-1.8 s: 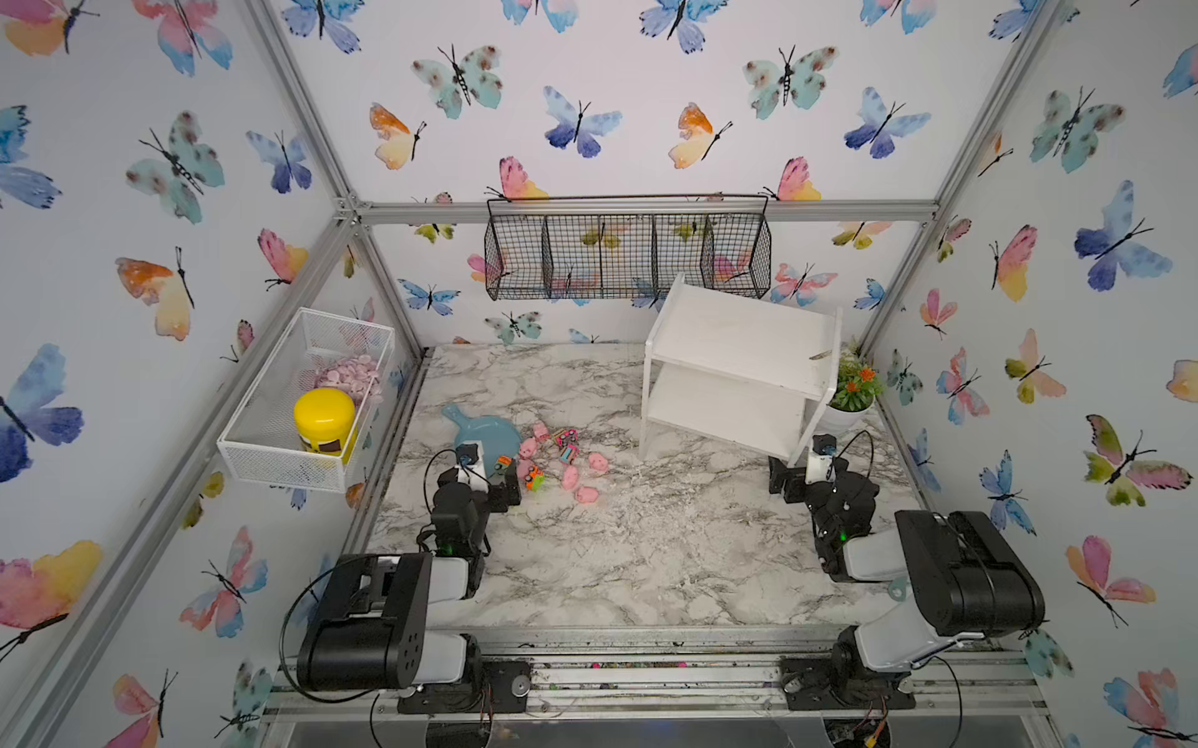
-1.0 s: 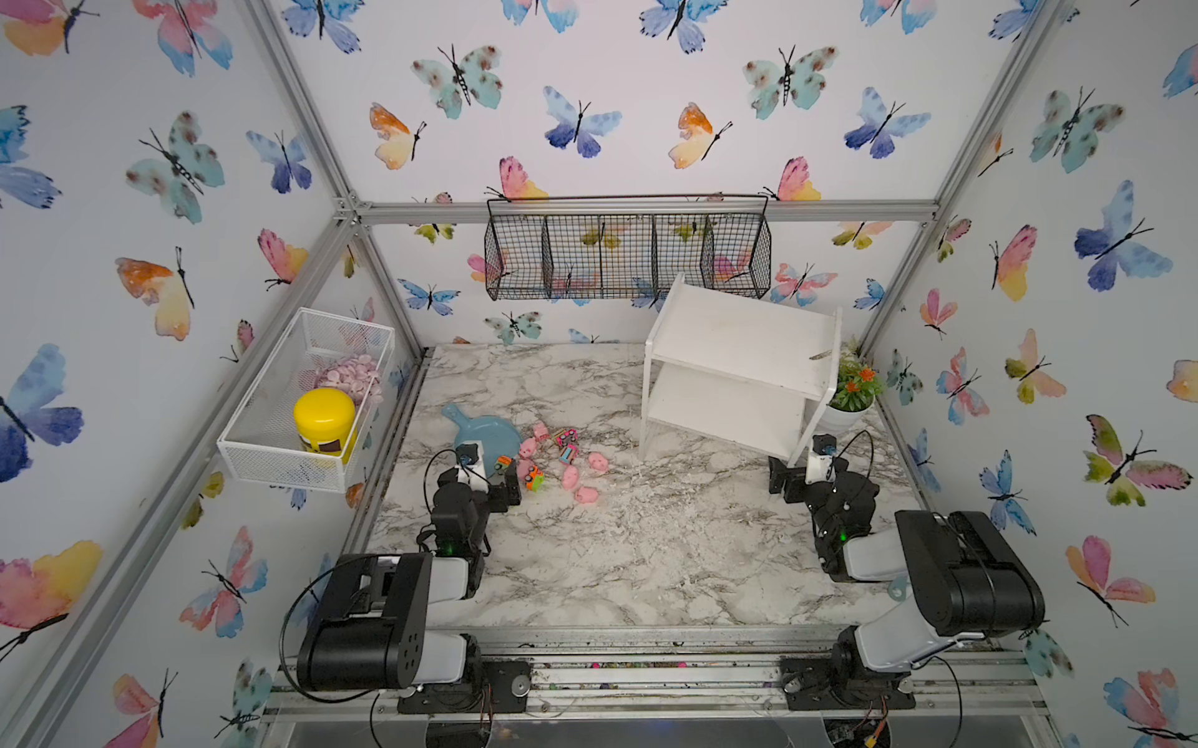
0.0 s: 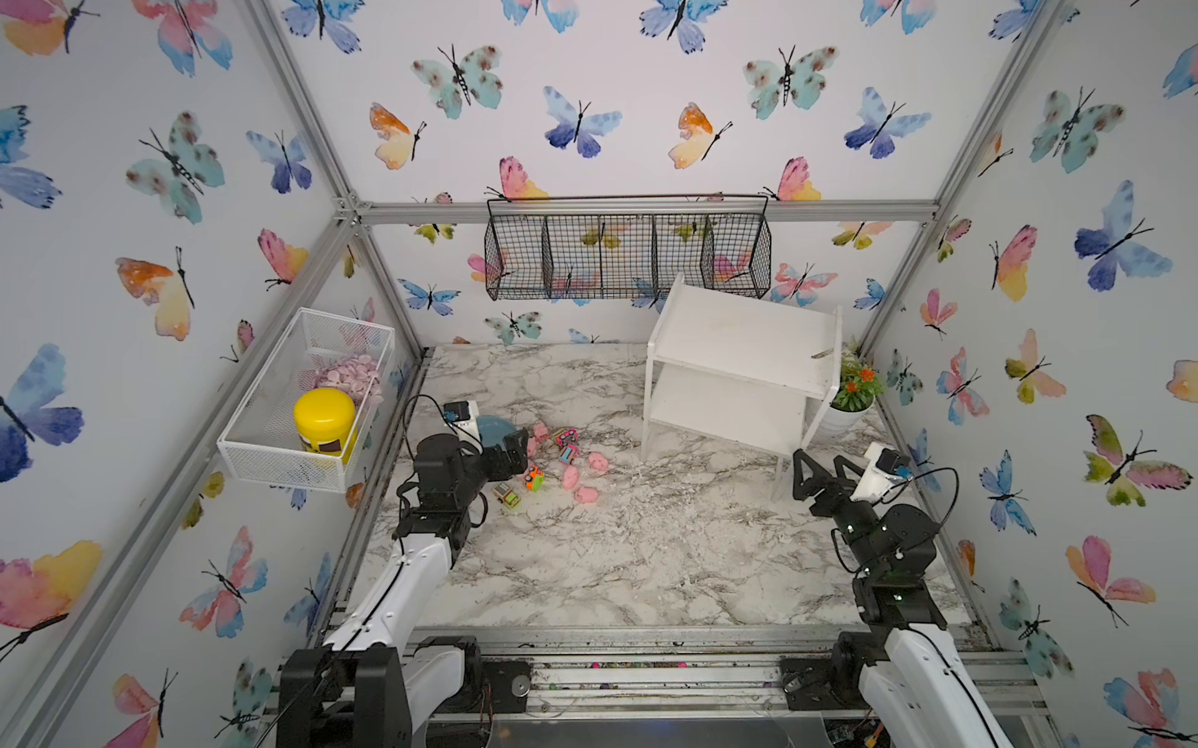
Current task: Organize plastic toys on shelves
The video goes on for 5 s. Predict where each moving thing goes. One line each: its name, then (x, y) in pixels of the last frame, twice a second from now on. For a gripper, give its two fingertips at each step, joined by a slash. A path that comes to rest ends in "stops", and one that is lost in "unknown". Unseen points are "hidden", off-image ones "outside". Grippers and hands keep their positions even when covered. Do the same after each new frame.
pink toy pig: (586, 496) (586, 496) (586, 496) (586, 496) (586, 496) (593, 484) (620, 454) (636, 464) stops
robot's left gripper: (483, 437)/(526, 432) (529, 465)/(559, 450) (567, 489)/(594, 479) (569, 492)/(587, 486) (577, 494)/(587, 490) (586, 492)/(588, 491) (612, 452)/(613, 451) (628, 460)/(629, 460) (630, 458)/(631, 459) (616, 427)/(632, 433) (600, 463)/(610, 508)
robot's right gripper: (796, 452)/(835, 459) (752, 478)/(774, 474) (680, 508)/(702, 492) (649, 508)/(670, 494) (647, 506)/(667, 492) (646, 503)/(666, 489) (647, 484)/(665, 441) (640, 479)/(647, 447) (641, 475)/(644, 461) stops

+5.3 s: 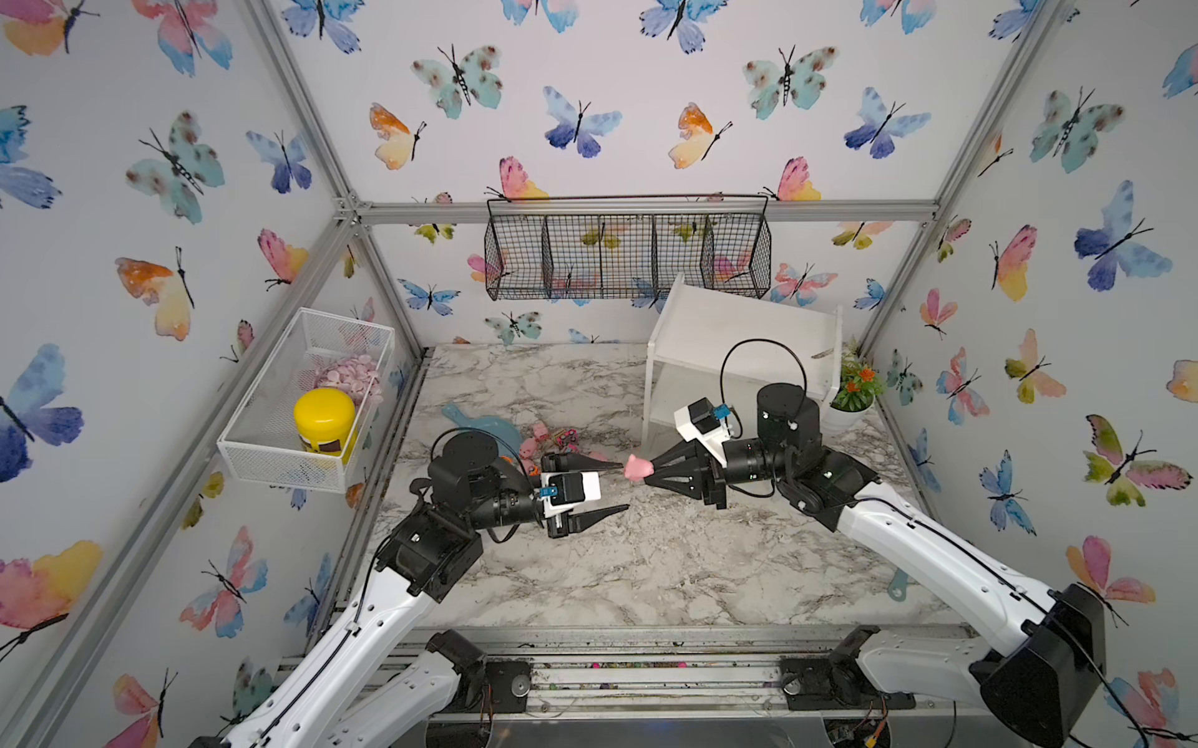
pink toy pig: (638, 467) (639, 469) (640, 469) (641, 469) (638, 448) (649, 397) (684, 337) hidden hidden hidden (685, 338)
robot's left gripper: (621, 466)/(627, 505) (621, 453)/(628, 484) (627, 462)/(631, 482) (631, 466)/(633, 481) (632, 466)/(632, 470) (633, 369)/(635, 370) (682, 337)/(685, 337) (670, 333)/(673, 334) (674, 348)/(679, 349) (673, 344)/(696, 348) (628, 320)/(656, 319)
robot's right gripper: (646, 479)/(645, 471) (646, 481)/(645, 472) (646, 480)/(645, 472) (646, 482)/(644, 474) (646, 481)/(645, 459) (725, 374)/(758, 360) (760, 366)/(797, 364) (762, 369)/(799, 367) (762, 369)/(798, 367) (766, 369)/(803, 367) (728, 357)/(762, 351)

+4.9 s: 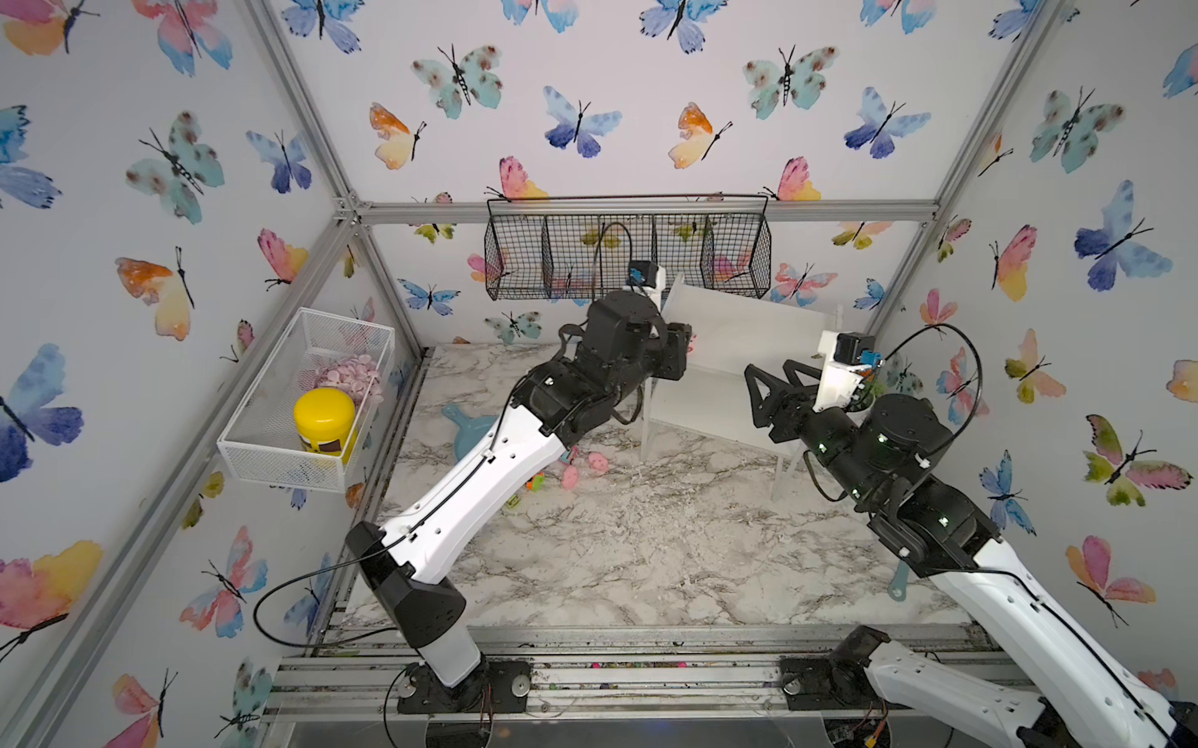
robot's left gripper: (656, 326)/(685, 328) (576, 362)/(596, 358) (572, 391)/(591, 387) stops
robot's right gripper: (746, 369)/(782, 364) (708, 308)/(721, 313) (692, 325)/(706, 332) (688, 331)/(698, 337) (685, 335)/(692, 341) (679, 336)/(684, 341) (680, 338)/(682, 341) (684, 334)/(685, 335) (699, 324)/(699, 325) stops

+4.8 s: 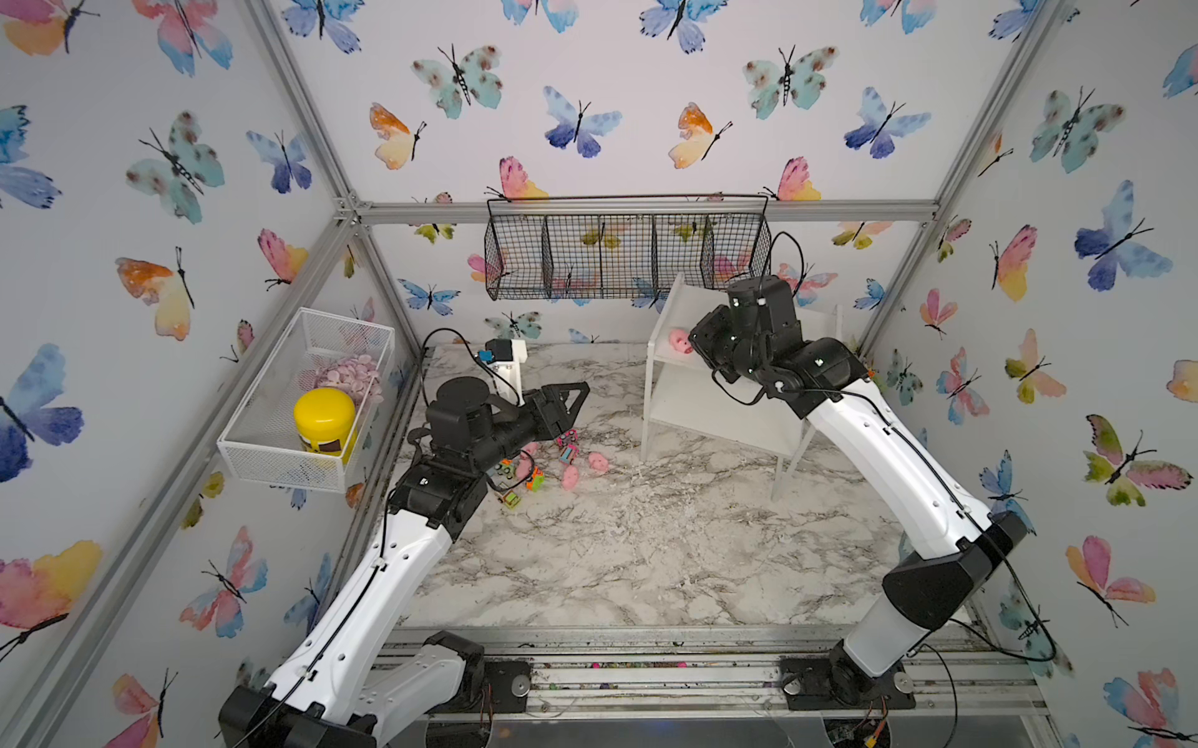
robot's left gripper: (567, 390)/(586, 386) (566, 390)/(586, 386) (565, 389)/(584, 386) (564, 391)/(584, 388) (564, 391)/(583, 387) (564, 391)/(583, 387) (564, 392)/(583, 389) (548, 444)/(573, 443) (553, 484)/(577, 483) (556, 480)/(576, 480) (570, 475)/(575, 475)
robot's right gripper: (693, 329)/(697, 334) (677, 315)/(699, 331) (705, 308)/(724, 306) (702, 329)/(708, 329) (695, 336)/(696, 336) (684, 346)/(685, 346) (683, 346)/(685, 346) (683, 382)/(697, 372) (618, 488)/(632, 467) stops

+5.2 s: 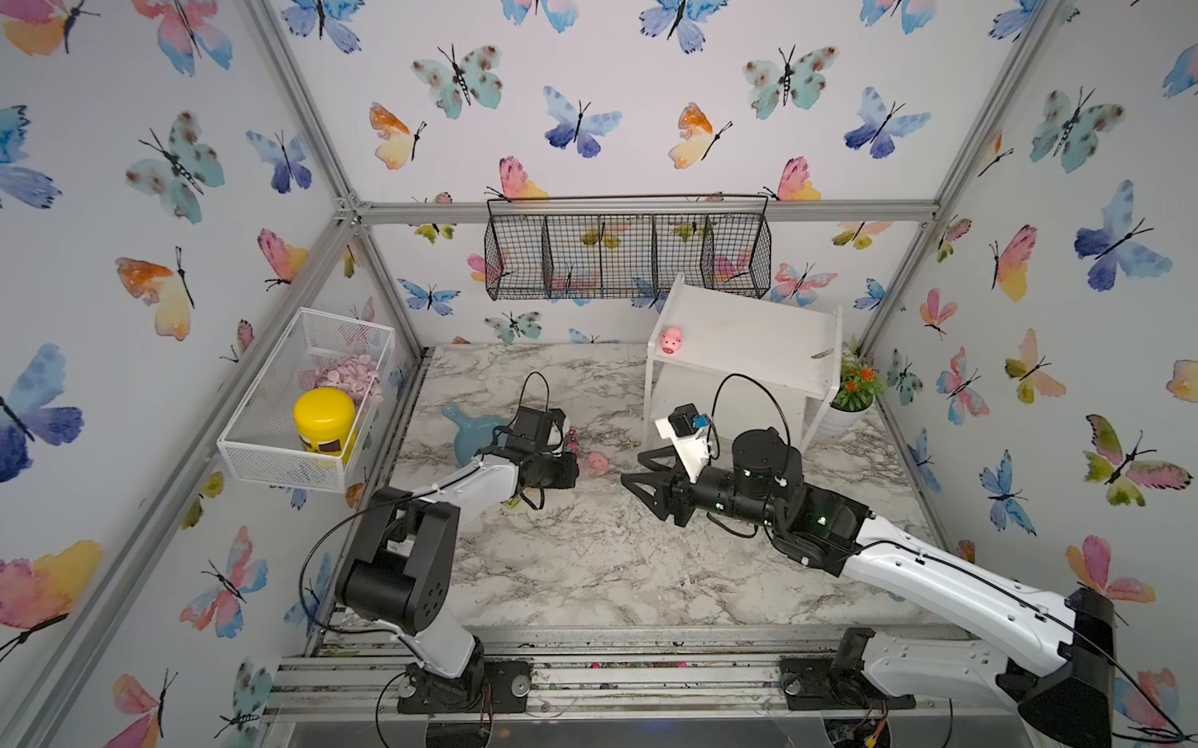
pink toy pig: hidden (597, 383) (606, 381) (618, 385) (614, 378) (612, 376) (667, 343) (682, 392) (696, 436) stops
robot's left gripper: (574, 472)/(578, 472) (591, 396)/(594, 399) (602, 384)/(603, 388) (614, 390)/(616, 394) (611, 380)/(612, 384) (608, 376)/(615, 390) (569, 376)/(593, 402) (638, 415)/(655, 460) (660, 418)/(672, 450) (674, 425)/(684, 452) (680, 428)/(689, 452)
robot's right gripper: (622, 479)/(638, 459) (661, 410)/(671, 397) (650, 372)/(640, 367) (628, 376)/(619, 372) (624, 383)/(618, 379) (619, 382)/(617, 381) (674, 333)/(677, 328) (688, 397)/(690, 392) (705, 432)/(705, 427) stops

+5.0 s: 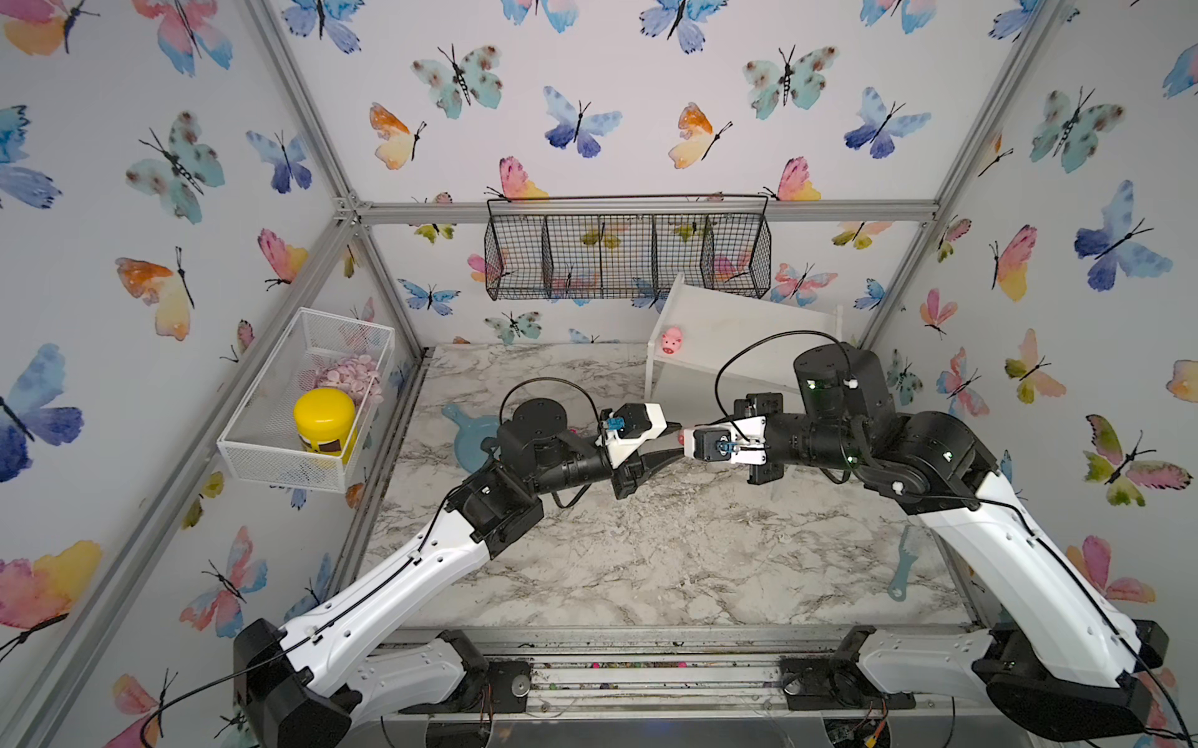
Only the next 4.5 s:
pink toy pig: (693, 443) (687, 443) (681, 428) (694, 399) (707, 371) (715, 353) stops
robot's left gripper: (680, 428)/(689, 452) (683, 438)/(686, 445) (674, 427)/(675, 430) (687, 385)/(689, 387) (708, 353)/(710, 355) (710, 356)/(712, 358) (703, 357)/(710, 364) (700, 348)/(712, 360) (694, 349)/(718, 375) (566, 347)/(600, 360)
robot's right gripper: (697, 436)/(697, 431) (693, 437)/(693, 432) (701, 439)/(719, 392) (726, 360)/(765, 347) (757, 330)/(766, 337) (764, 330)/(771, 336) (762, 336)/(769, 343) (760, 339)/(766, 345) (757, 341)/(763, 348) (743, 321)/(749, 330)

